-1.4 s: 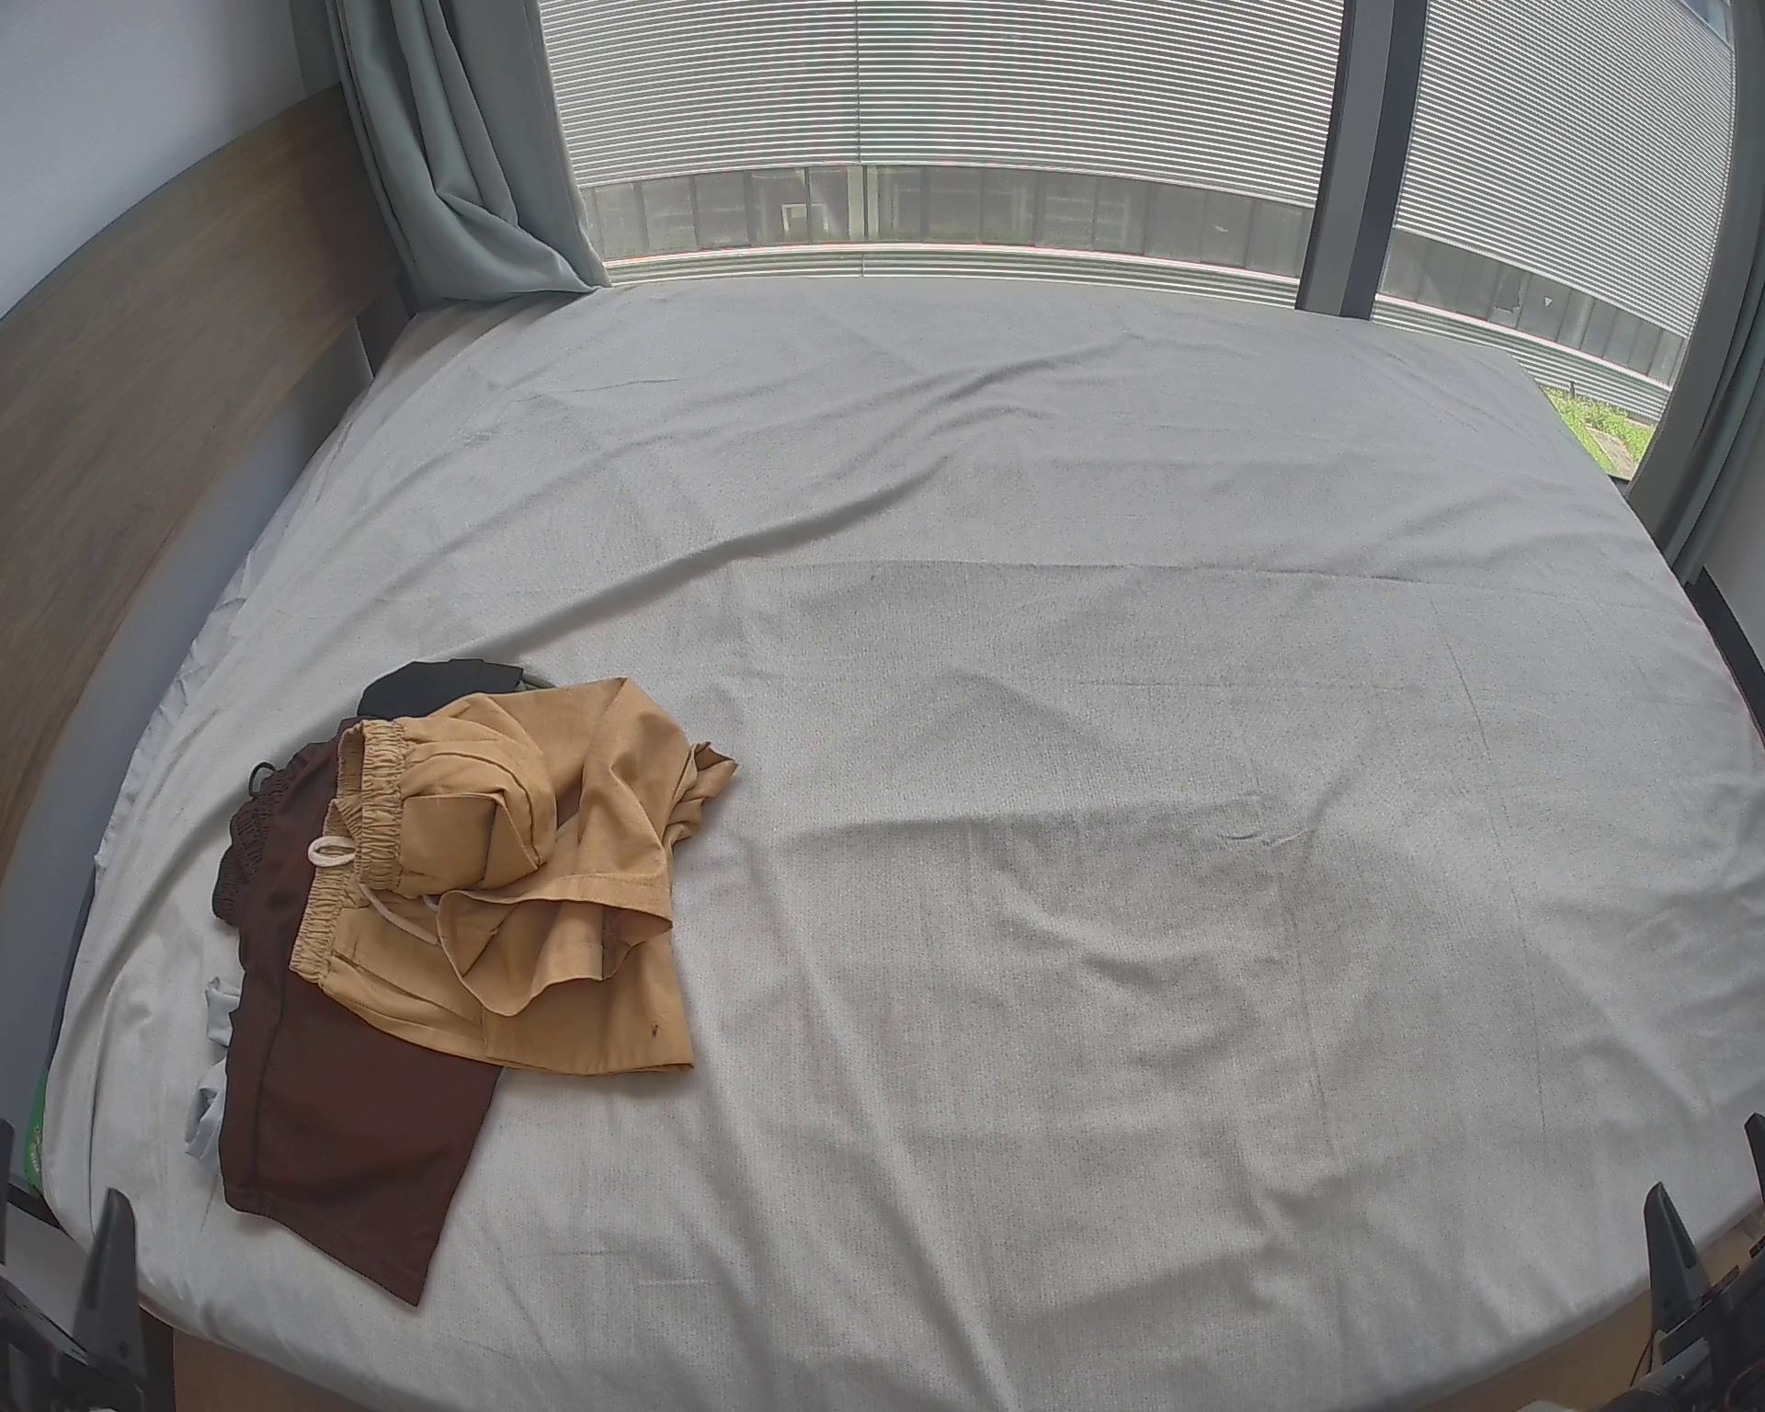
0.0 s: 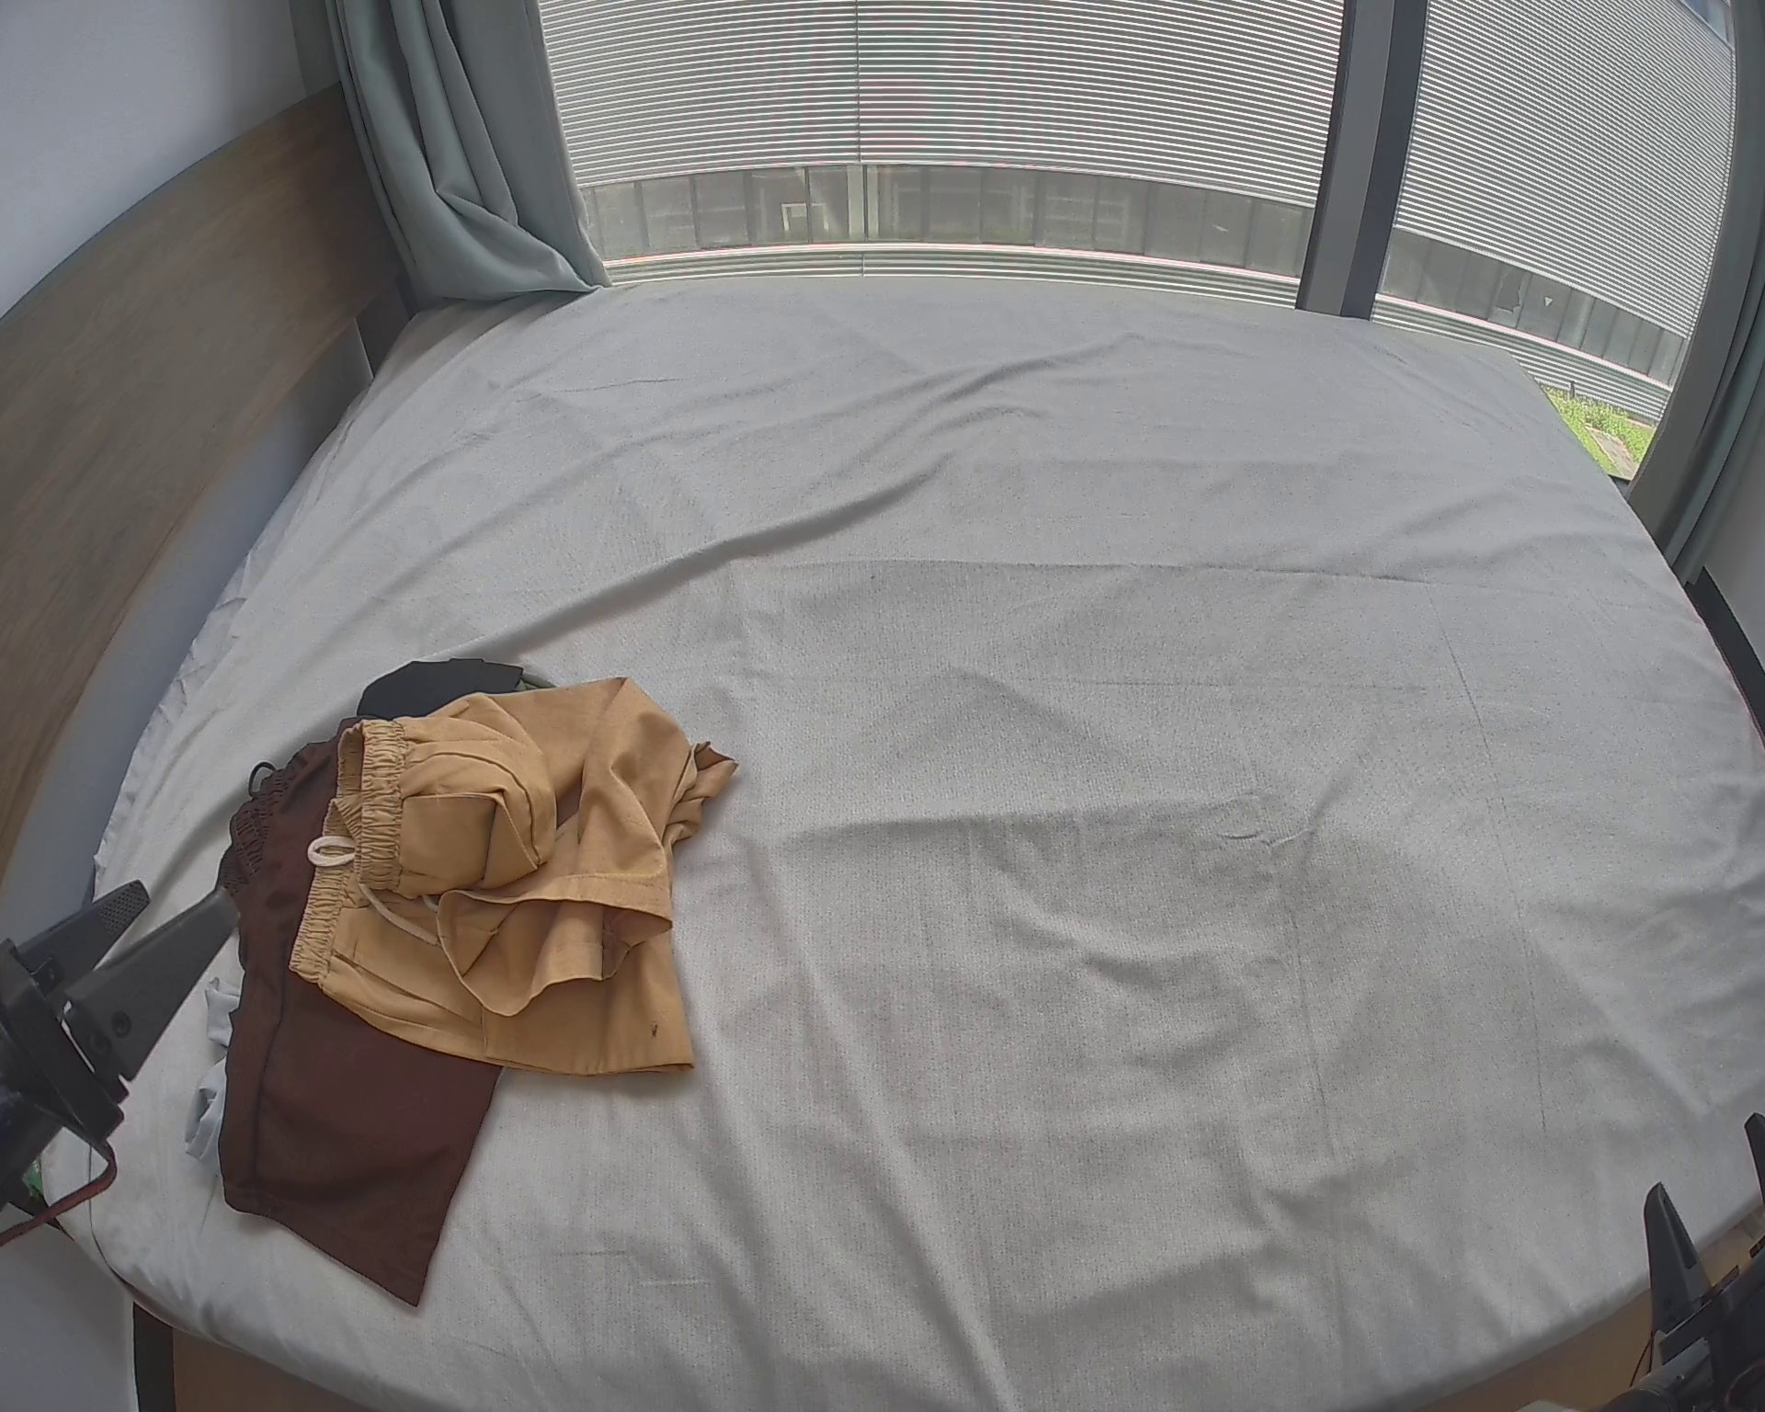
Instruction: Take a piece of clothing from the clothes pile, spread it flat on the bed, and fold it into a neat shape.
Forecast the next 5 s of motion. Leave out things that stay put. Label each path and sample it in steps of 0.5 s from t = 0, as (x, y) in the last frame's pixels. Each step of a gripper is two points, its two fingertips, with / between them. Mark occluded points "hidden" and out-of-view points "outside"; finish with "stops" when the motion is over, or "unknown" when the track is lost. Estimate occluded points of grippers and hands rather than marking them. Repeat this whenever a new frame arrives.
robot's left gripper: (143, 895)/(224, 909) (181, 825)/(243, 822) (230, 784)/(292, 761) (278, 782)/(342, 752) (314, 789)/(377, 757) (367, 798)/(431, 770) (418, 801)/(488, 778) (446, 796)/(454, 794) (433, 769)/(436, 767) (396, 731)/(399, 728) (368, 711)/(370, 708)

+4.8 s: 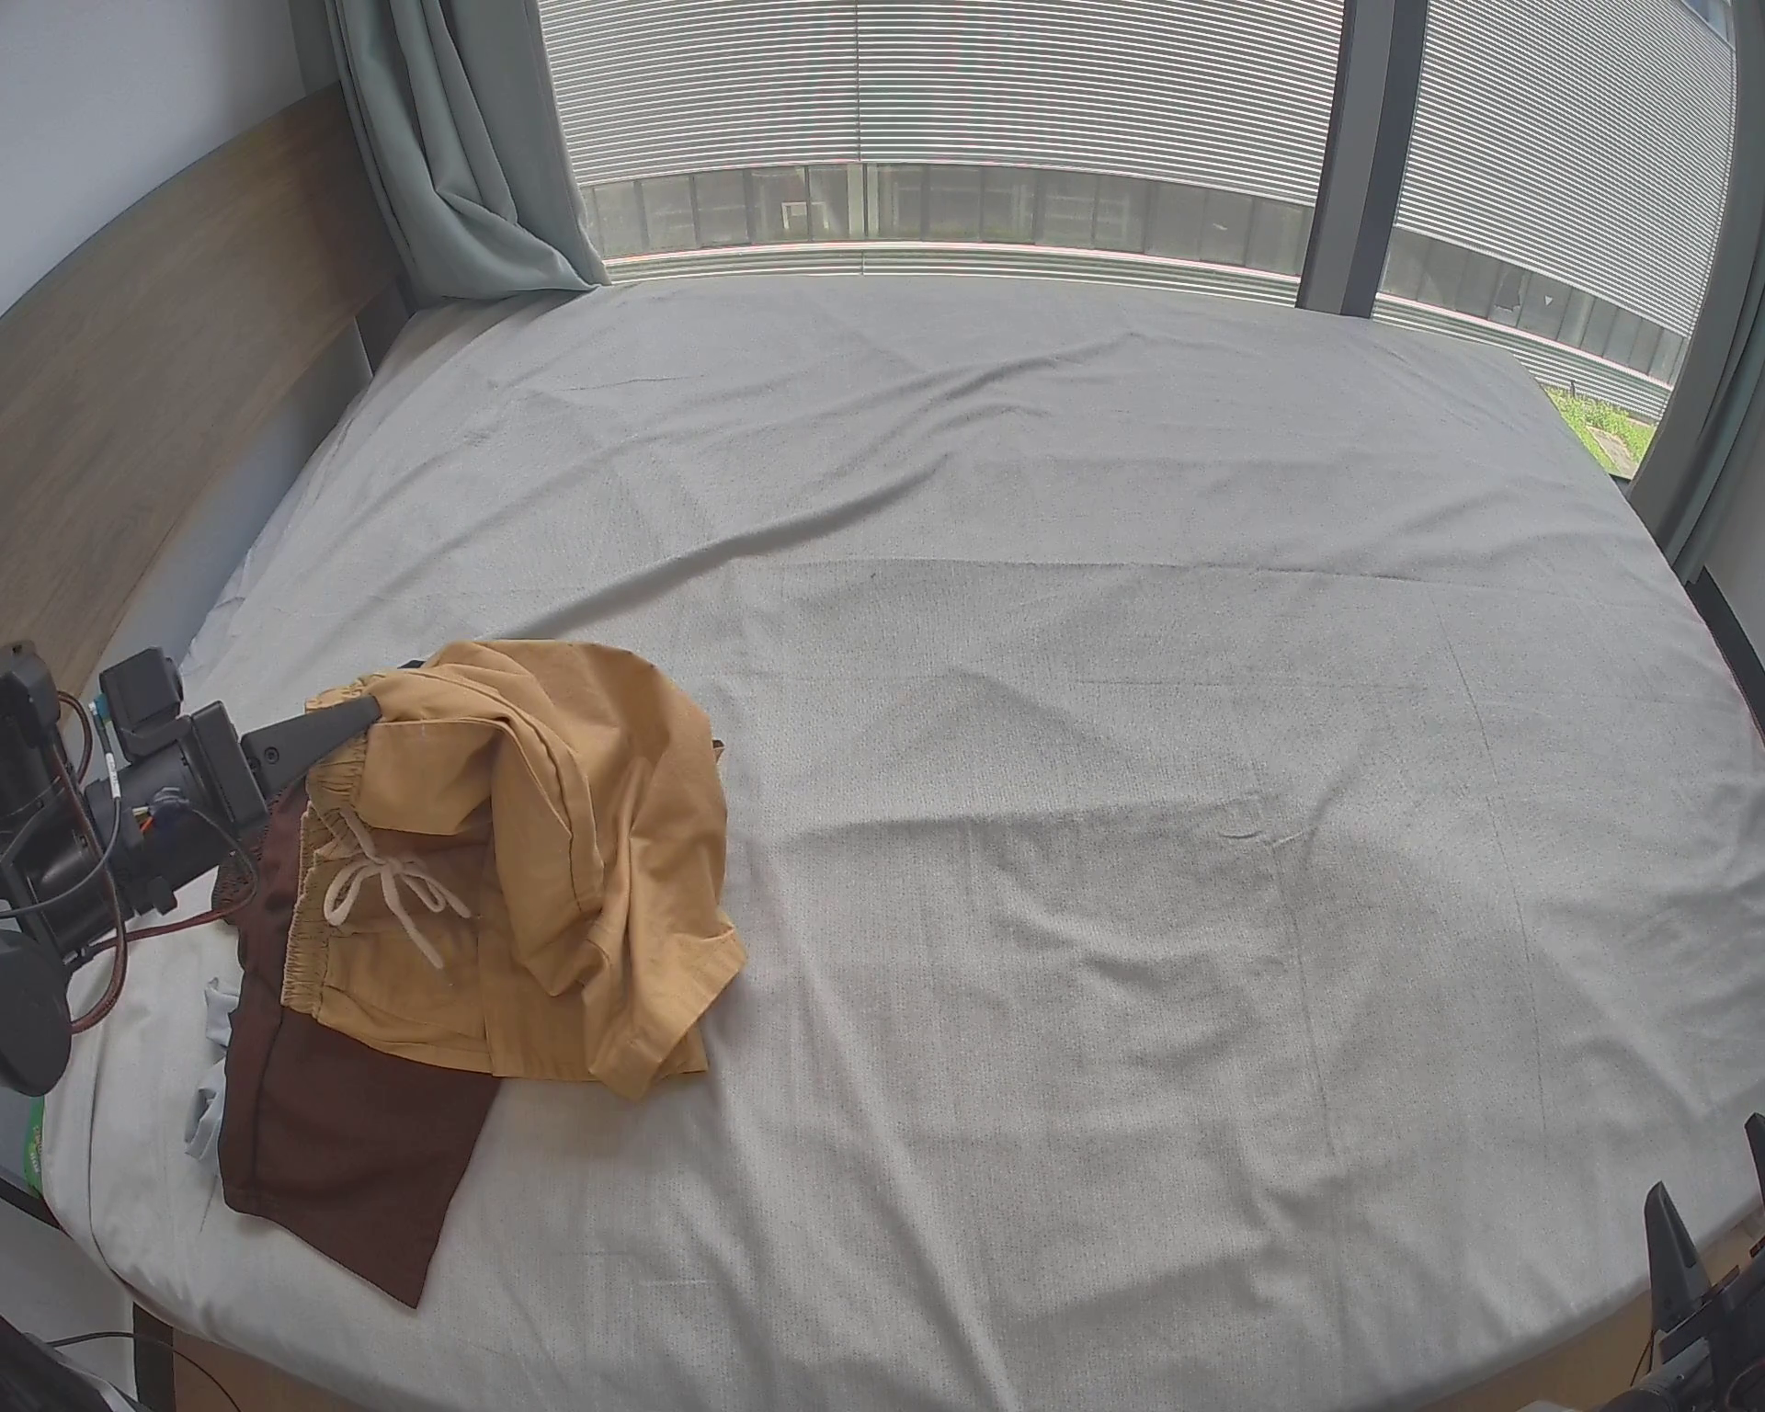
tan drawstring shorts: (524, 863) (547, 876) (571, 888) (662, 900) (754, 912) (874, 934) (1109, 999) (1275, 959) (1159, 964) (993, 1004) (932, 990)
robot's left gripper: (372, 715)/(374, 712) (384, 730)/(386, 728) (463, 711)/(466, 709) (564, 684)/(567, 679) (700, 604)/(704, 593) (1001, 696)/(1008, 685) (1353, 769)/(1363, 760) (1549, 354)/(1555, 334) (1275, 598)/(1281, 583) (922, 848)/(925, 844) (762, 818)/(766, 815)

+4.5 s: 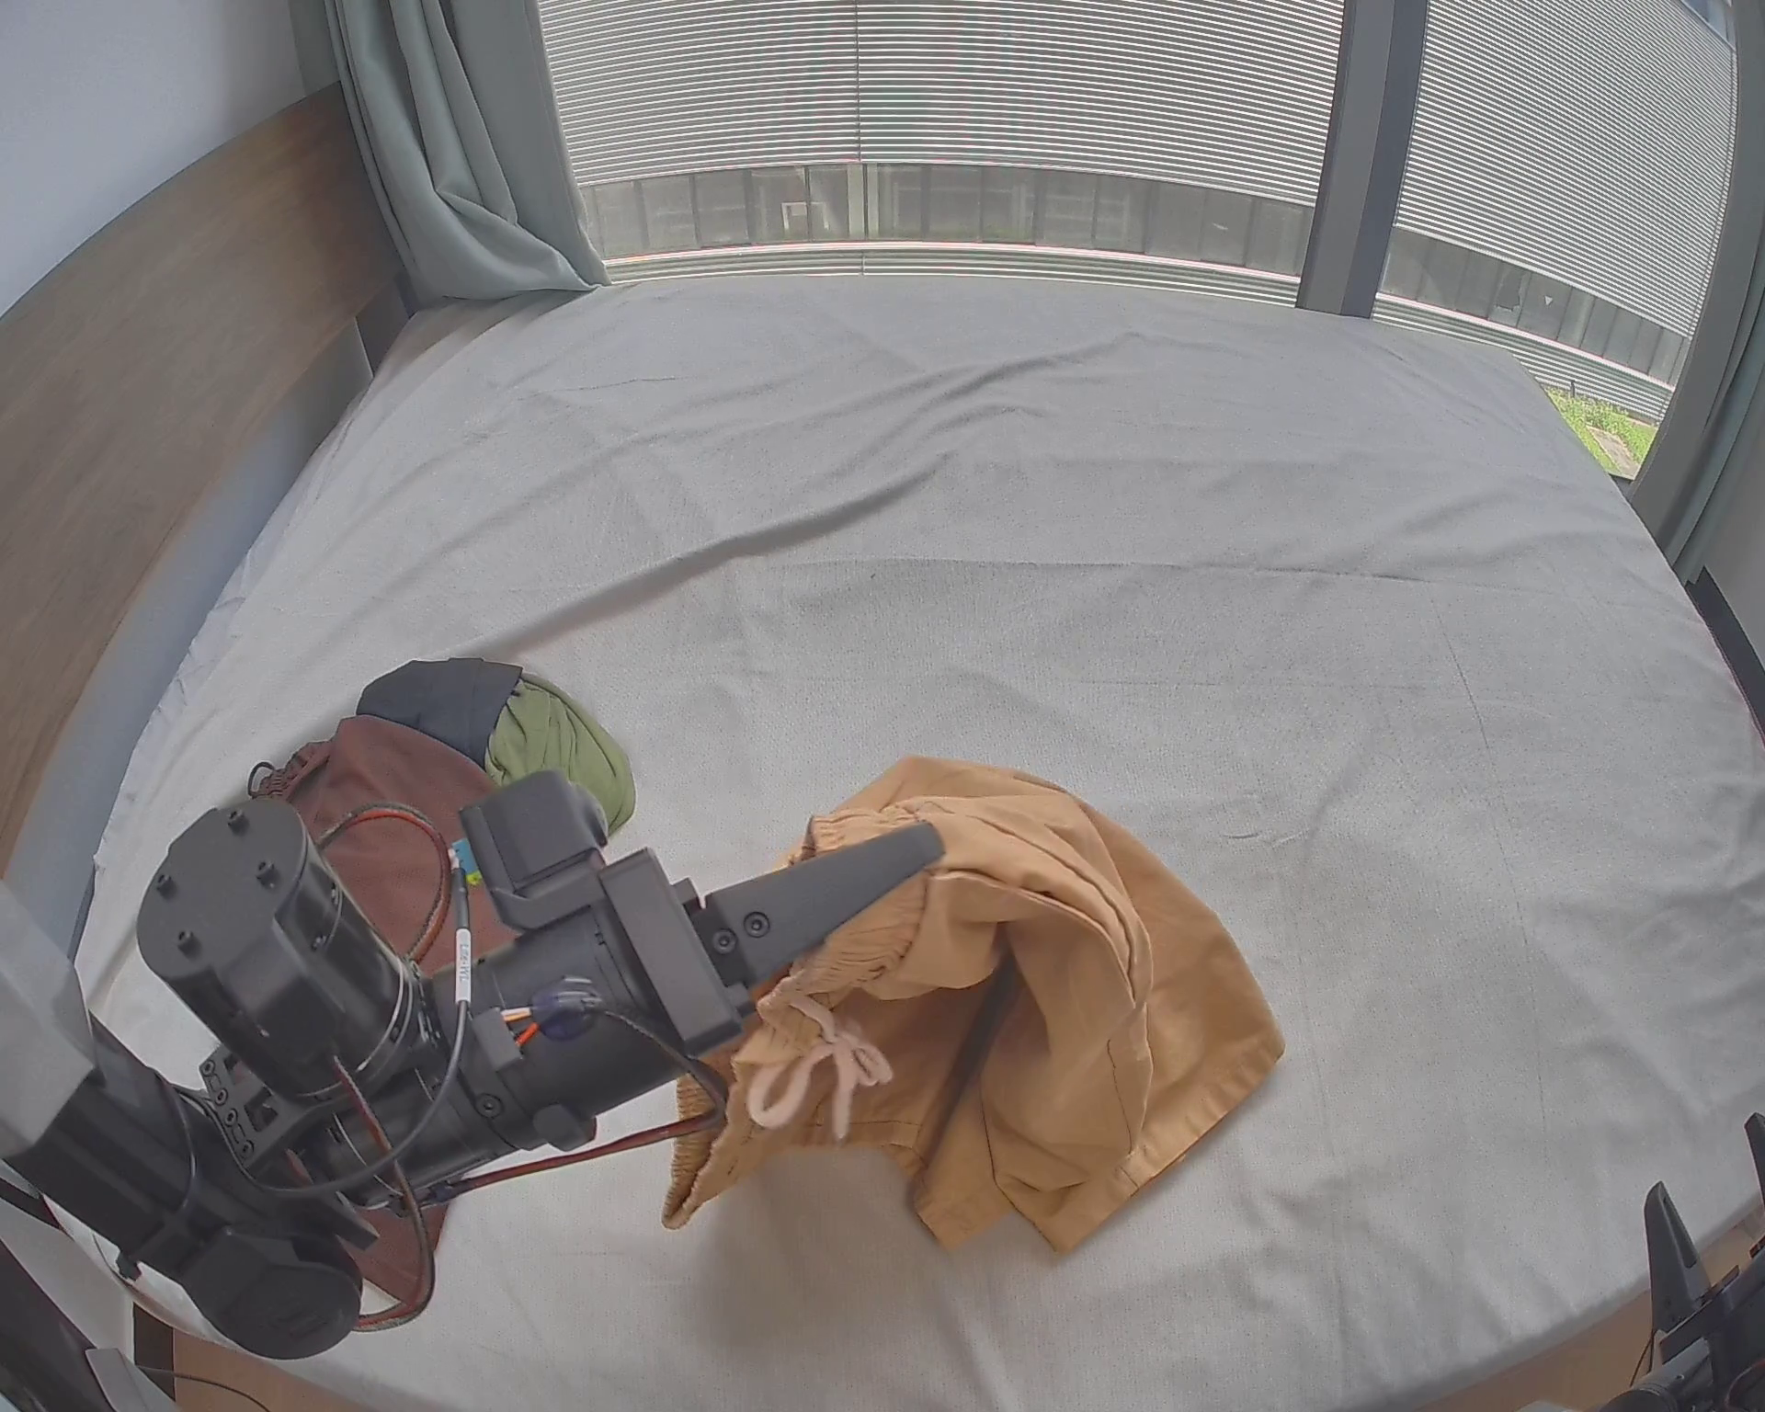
tan drawstring shorts: (993, 1004) (932, 990) (907, 993) (900, 995) (899, 996) (899, 996) (897, 992) (894, 989) stops
robot's left gripper: (922, 848)/(925, 844) (762, 818)/(766, 815) (666, 819)/(670, 816) (630, 822)/(635, 820) (630, 820)/(634, 818) (625, 815)/(629, 813) (625, 806)/(629, 804) (625, 791)/(630, 789) (613, 782)/(618, 780) (584, 771)/(588, 769) (584, 777)/(588, 775)
robot's right gripper: (1658, 1185)/(1752, 1118) (1658, 1185)/(1752, 1118) (1658, 1186)/(1752, 1118) (1658, 1186)/(1752, 1118) (1676, 1170)/outside (1749, 1036)/outside (1549, 1077)/(1600, 999) (1410, 1052)/(1457, 981) (1297, 1083)/(1353, 1049) (1202, 1146)/(1266, 1112) (1141, 1170)/(1208, 1137)

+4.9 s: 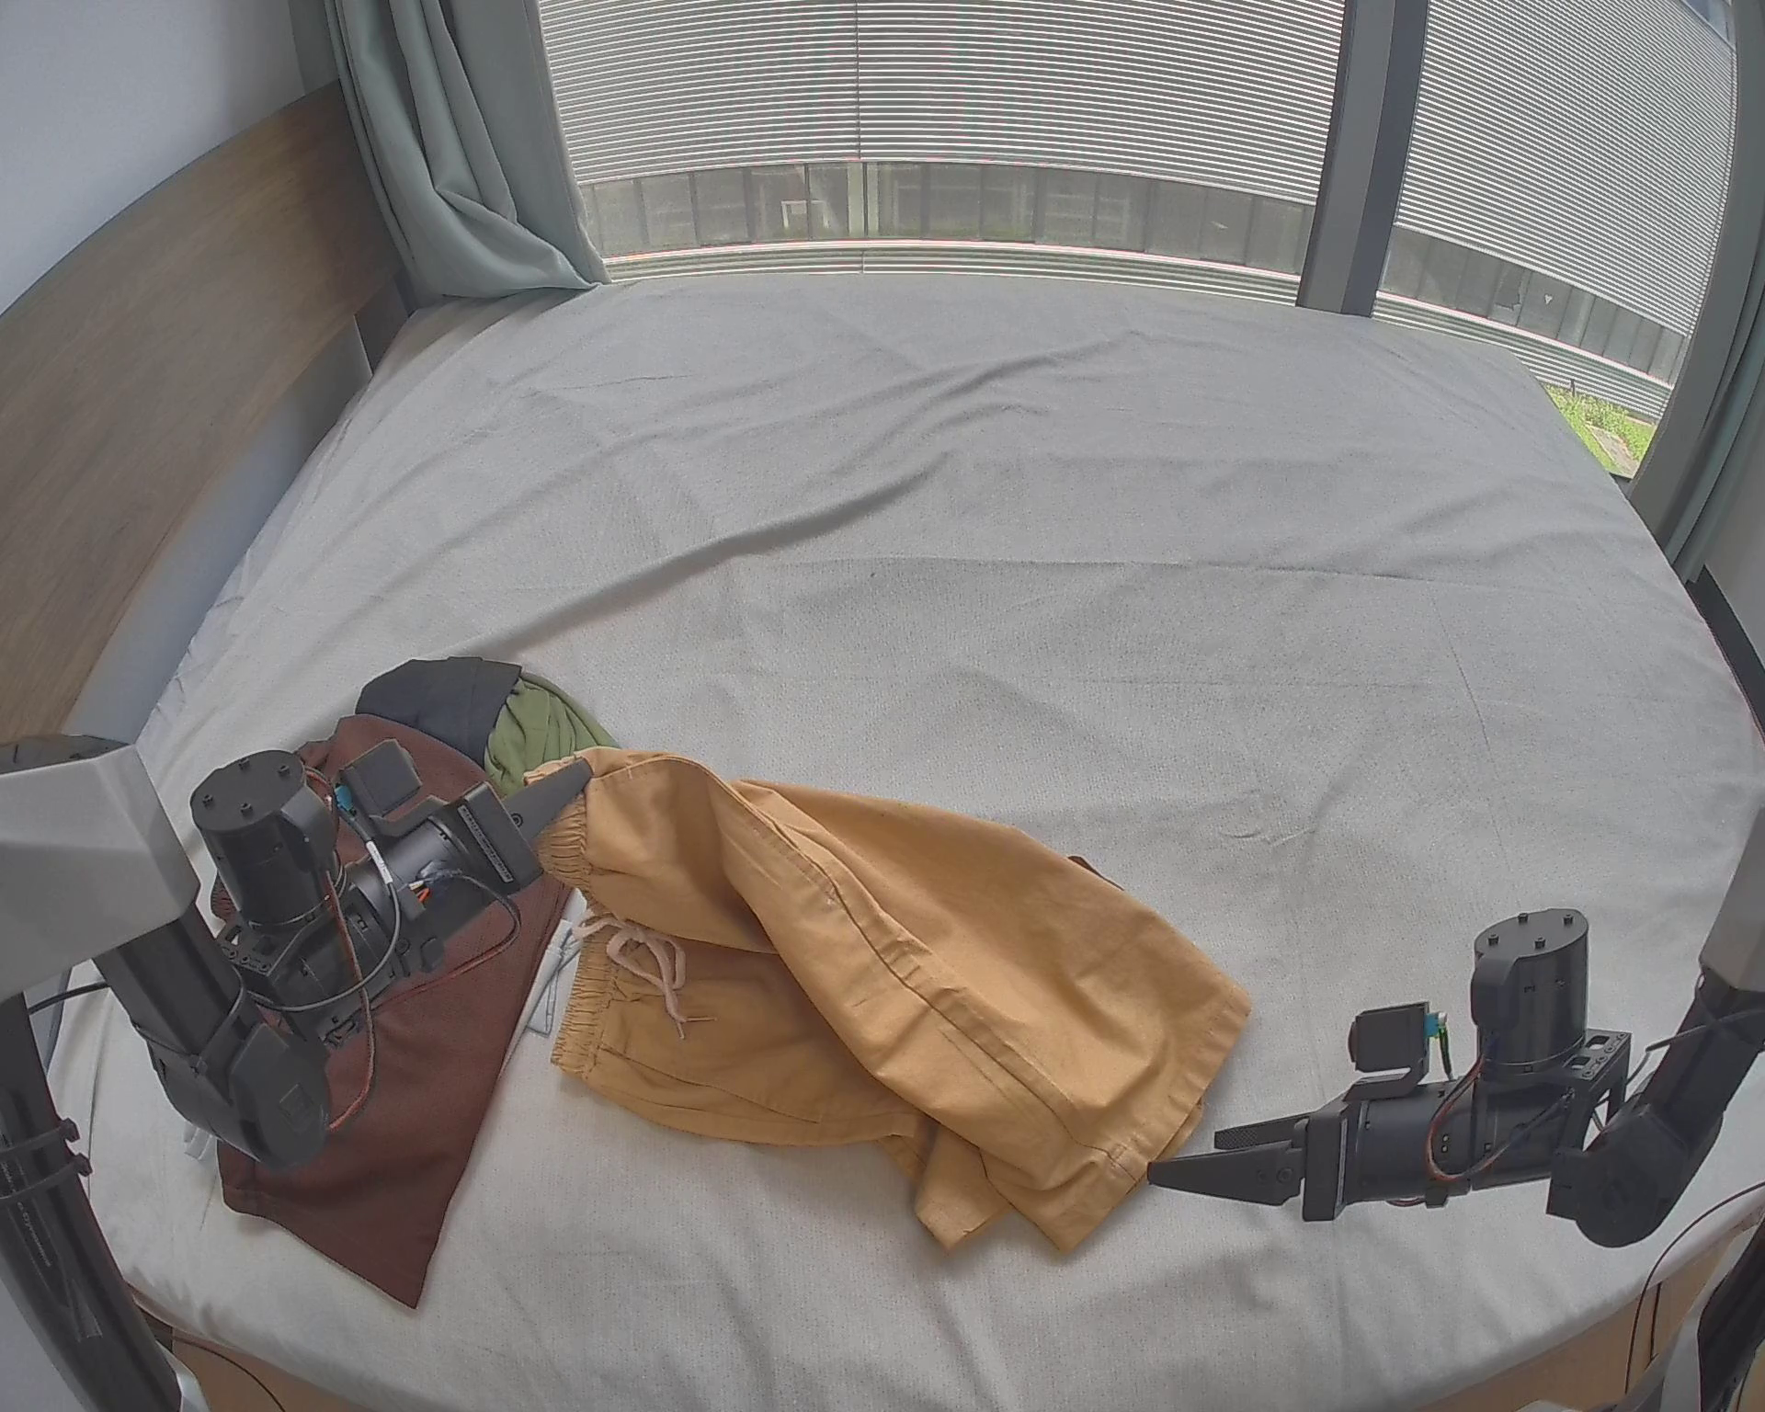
robot's right gripper: (1151, 1166)/(1217, 1134) (1108, 1168)/(1171, 1143) (1087, 1204)/(1155, 1187) (1071, 1180)/(1139, 1166) (1104, 1154)/(1107, 1153) (1198, 1000)/(1201, 1001) (1286, 901)/(1286, 902) (1213, 913)/(1235, 923) (1145, 917)/(1185, 927) (1136, 923)/(1185, 938) (1130, 923)/(1178, 946)

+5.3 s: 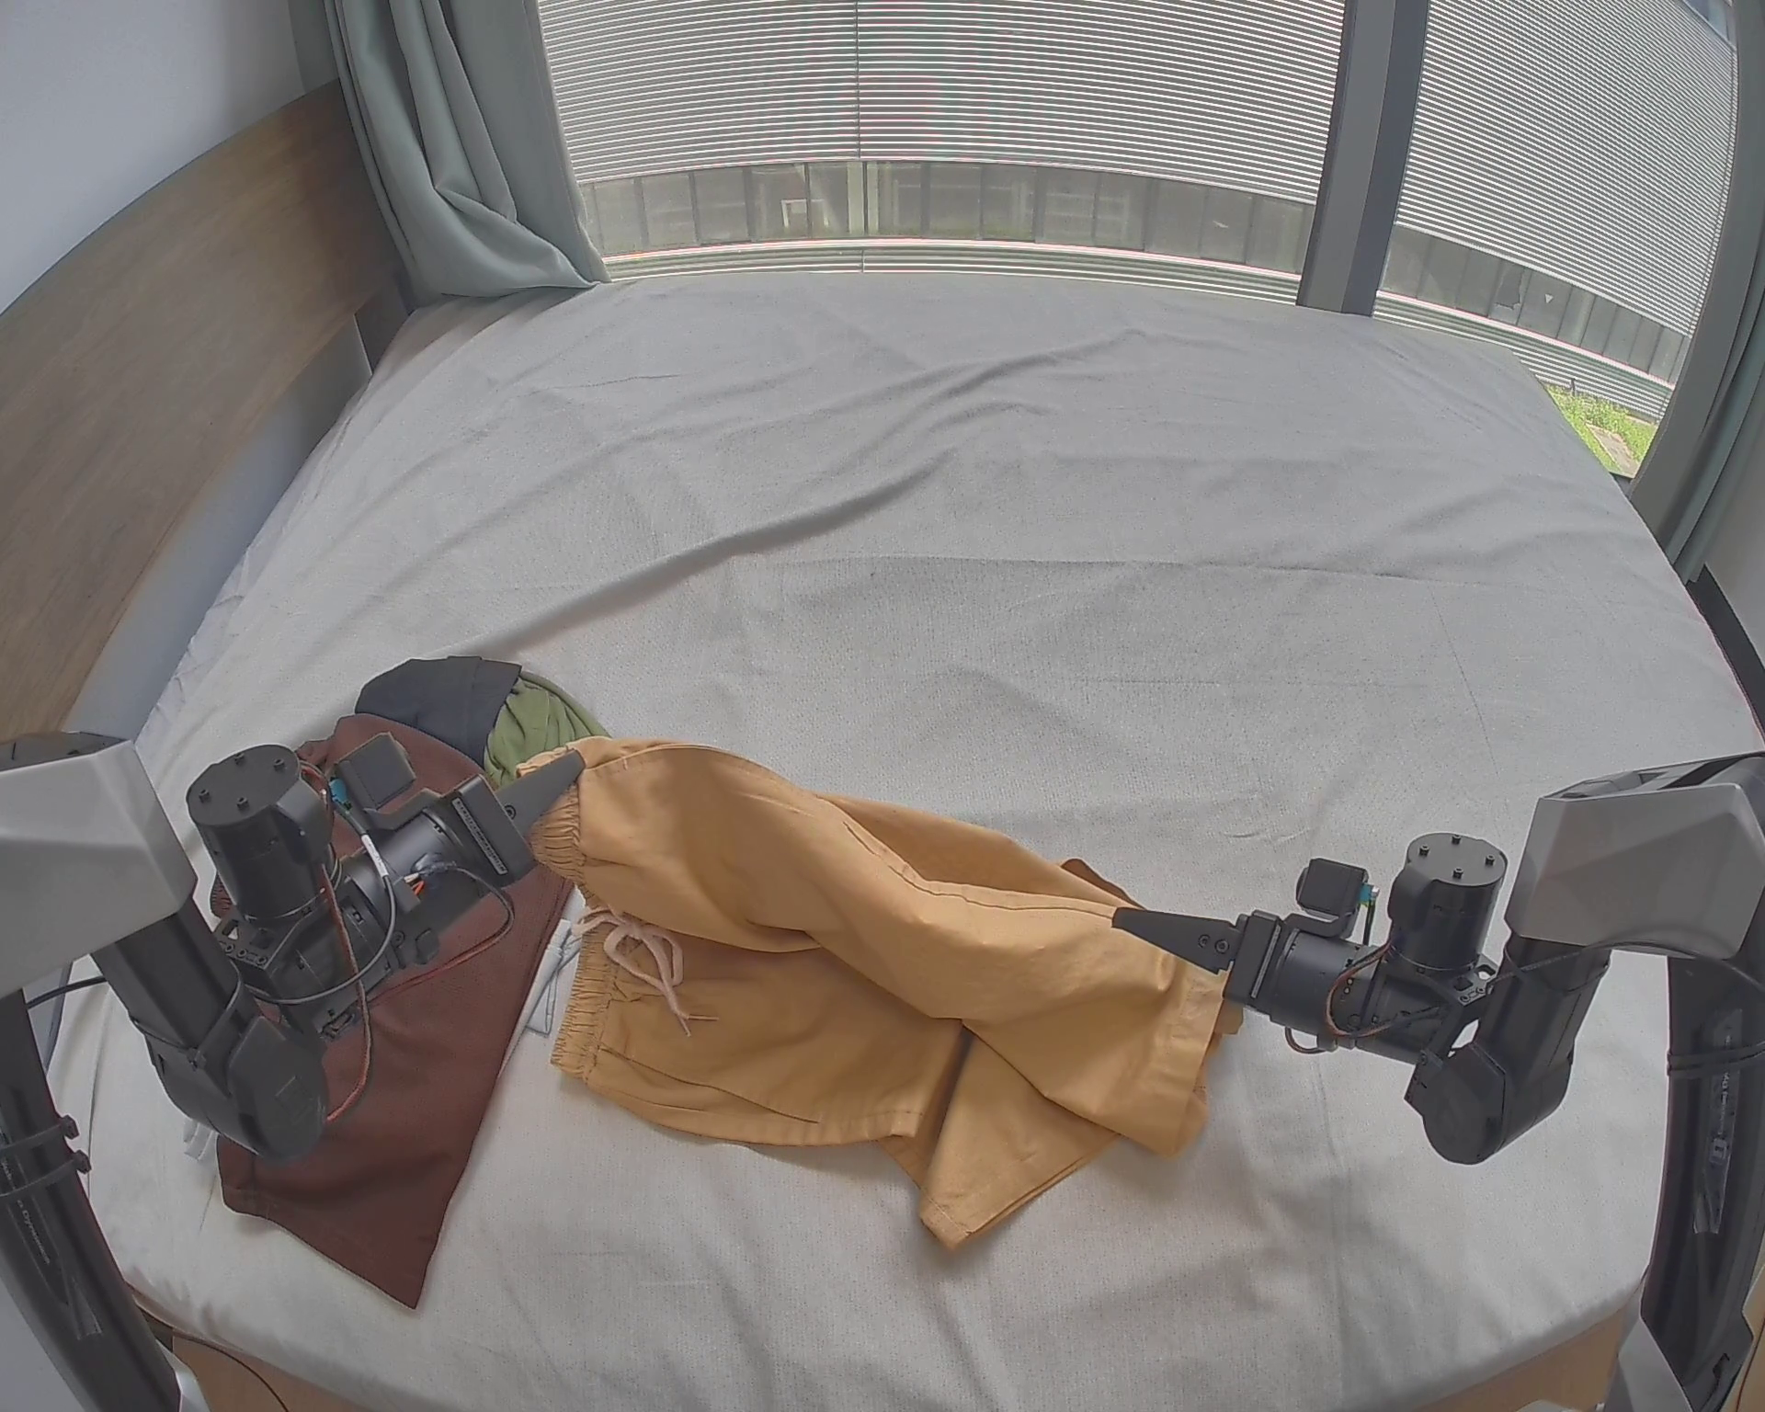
tan drawstring shorts: (872, 974) (874, 967) (891, 929) (902, 896) (914, 871) (918, 858) (918, 857) (918, 853) (918, 852) (916, 844) (913, 838)
robot's left gripper: (575, 767)/(579, 765) (574, 764)/(578, 761) (555, 686)/(559, 684) (530, 649)/(533, 648) (489, 648)/(493, 647) (475, 651)/(479, 649) (479, 659)/(482, 657) (500, 647)/(504, 646) (525, 642)/(529, 640) (547, 621)/(551, 619) (569, 617)/(572, 615)
robot's right gripper: (1120, 912)/(1168, 936) (1160, 901)/(1162, 903) (1202, 806)/(1203, 807) (1255, 710)/(1256, 711) (1311, 652)/(1311, 654) (1325, 635)/(1326, 637) (1326, 632)/(1326, 634) (1293, 587)/(1293, 589) (1258, 582)/(1259, 584) (1240, 581)/(1242, 583) (1237, 564)/(1238, 565)

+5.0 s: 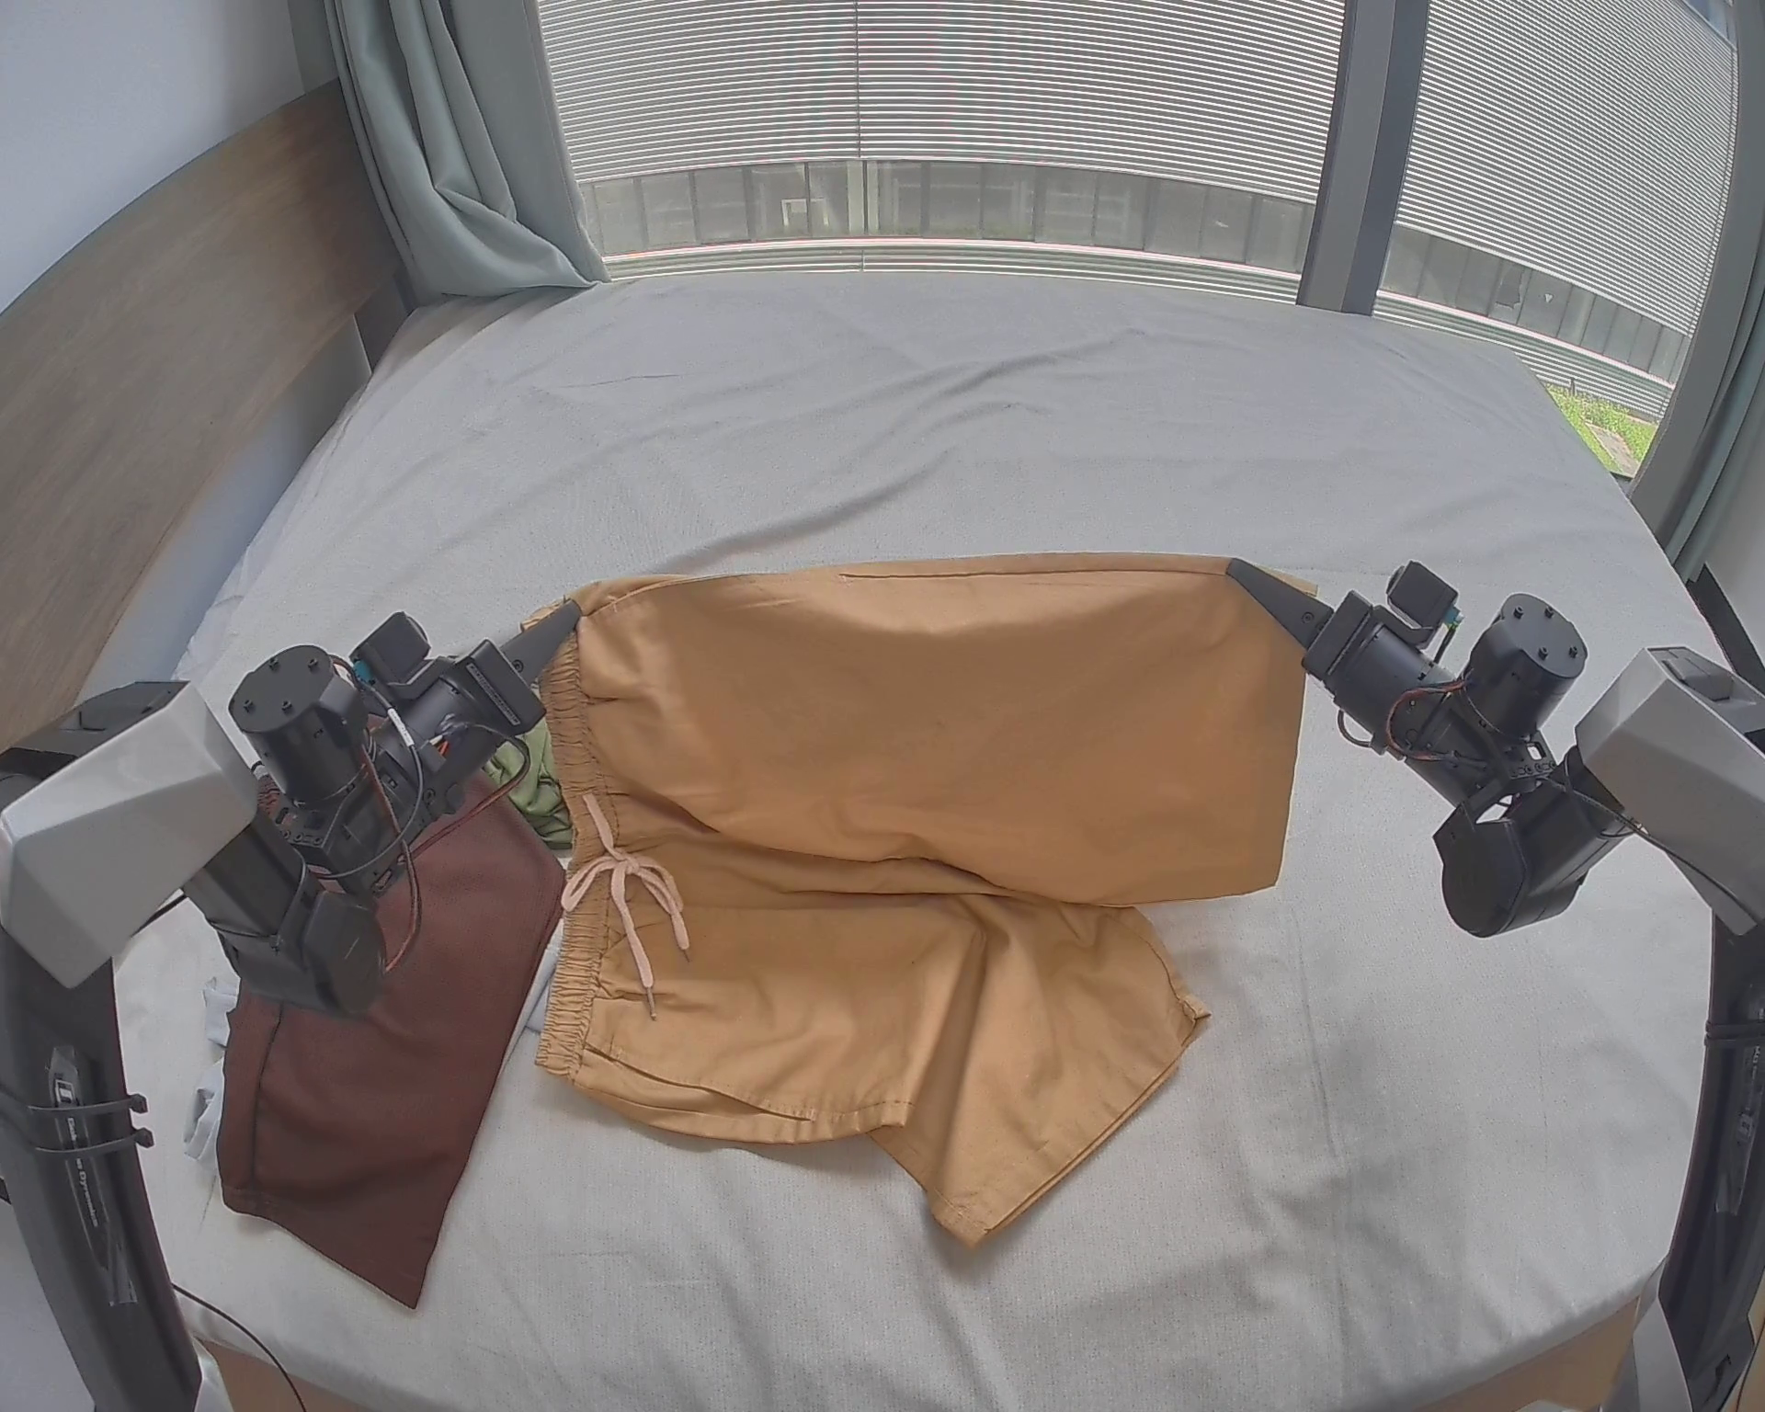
tan drawstring shorts: (913, 838) (909, 839) (900, 851) (882, 892) stops
robot's left gripper: (569, 617)/(572, 615) (588, 605)/(591, 603) (600, 610)/(604, 607) (582, 661)/(631, 608) (558, 726)/(609, 666) (508, 775)/(571, 734) (473, 812)/(546, 827) (480, 859)/(552, 880) (493, 885)/(568, 918) stops
robot's right gripper: (1237, 564)/(1238, 565) (1217, 562)/(1218, 564) (1200, 557)/(1201, 558) (1185, 557)/(1218, 587) (1201, 647)/(1238, 673) (1218, 760)/(1257, 776) (1225, 841)/(1267, 837) (1204, 894)/(1256, 894) (1186, 954)/(1241, 959) (1165, 993)/(1222, 1000) (1157, 1013)/(1189, 1016)

